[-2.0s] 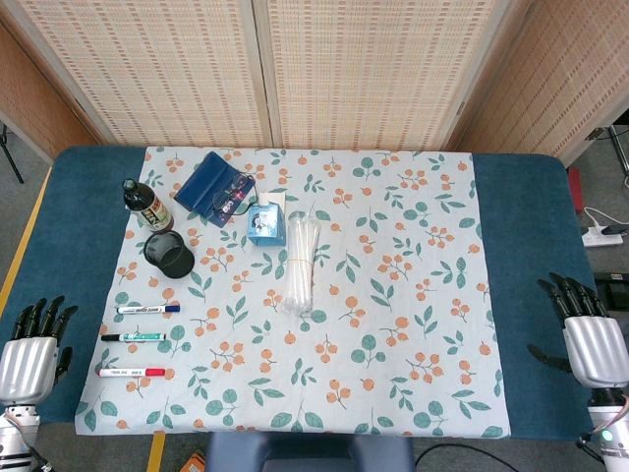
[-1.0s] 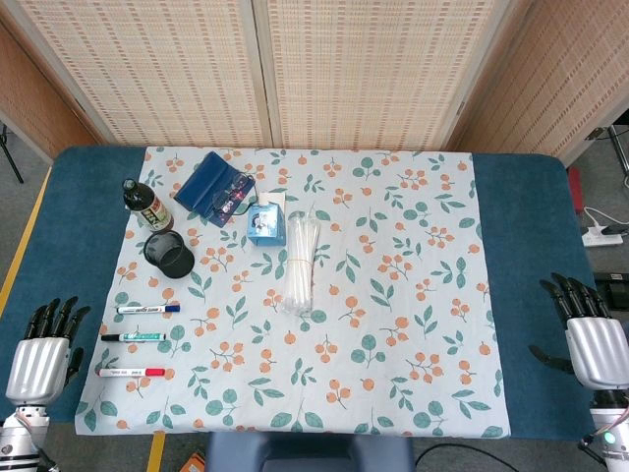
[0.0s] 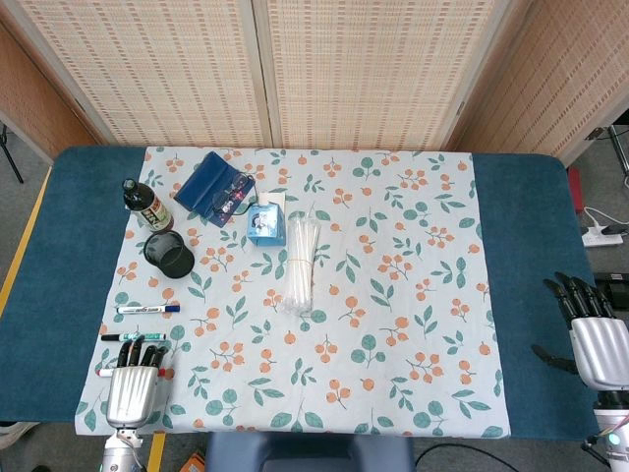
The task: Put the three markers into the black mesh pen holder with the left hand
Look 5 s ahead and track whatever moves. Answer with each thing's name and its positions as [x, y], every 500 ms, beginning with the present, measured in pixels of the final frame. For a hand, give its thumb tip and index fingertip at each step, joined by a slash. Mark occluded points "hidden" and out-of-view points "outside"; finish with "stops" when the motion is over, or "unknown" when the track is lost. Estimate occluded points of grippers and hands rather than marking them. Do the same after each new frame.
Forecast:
white marker with red cap: [131, 373] [131, 373] [131, 373] [131, 373] [129, 373] [133, 357] [146, 318] [171, 260] [171, 240] [161, 238] [171, 251]
left robot hand: [155, 375]/[165, 350] [145, 378]/[154, 354] [147, 377]/[154, 356] [145, 377]/[151, 361] [144, 377]/[149, 364] [148, 363]/[153, 352] [161, 326]/[169, 314] [179, 271]/[181, 253] [174, 239]/[178, 225] [164, 235]/[169, 222] [162, 259]/[182, 218]

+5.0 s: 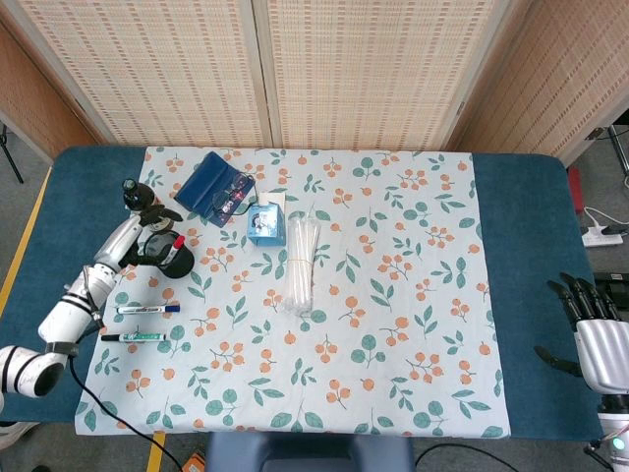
green marker with black cap: [134, 337] [134, 337] [134, 337] [134, 337] [133, 338] [132, 343] [132, 333] [139, 283] [150, 239] [158, 239] [166, 246]
left robot hand: [162, 259]/[182, 218] [156, 301]/[159, 275] [143, 347]/[150, 320] [147, 350]/[154, 324] [147, 350]/[153, 326] [145, 348]/[150, 330] [143, 335]/[148, 318] [145, 286]/[152, 269] [152, 240]/[156, 222] [158, 239]/[162, 221] [168, 254]/[177, 229]

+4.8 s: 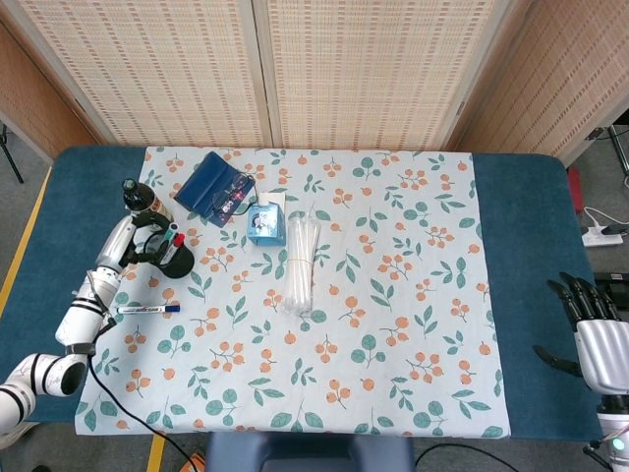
white marker with blue cap: [148, 309] [148, 309] [148, 309] [148, 309] [148, 309] [149, 310] [148, 312] [150, 304] [156, 266] [164, 250] [172, 242]
left robot hand: [166, 243]/[169, 224] [172, 269]/[189, 235] [169, 303]/[183, 276] [167, 326]/[178, 305] [167, 317]/[174, 295] [163, 316]/[169, 297] [160, 315]/[165, 301] [158, 306]/[164, 293] [162, 275]/[166, 260] [167, 255]/[171, 239] [172, 241]/[176, 222]

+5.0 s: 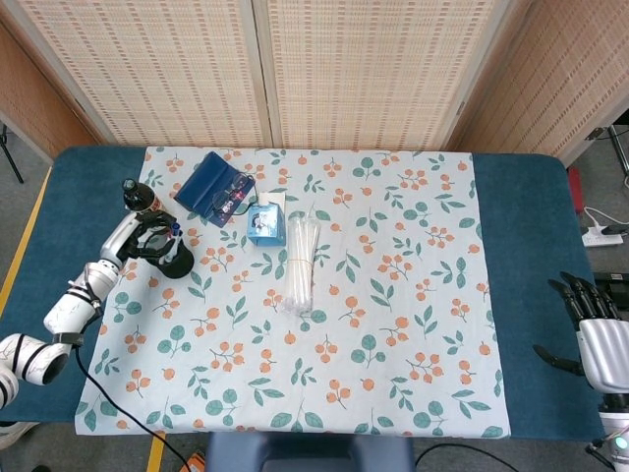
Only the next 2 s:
white marker with blue cap: [172, 242] [174, 252] stops
left robot hand: [172, 241]/[176, 222] [169, 246]/[178, 226] [163, 267]/[177, 230] [87, 324]/[103, 281] [59, 343]/[74, 300]
right robot hand: [533, 345]/[547, 280] [529, 346]/[542, 281] [526, 348]/[538, 284] [521, 351]/[531, 286] [519, 353]/[528, 287]

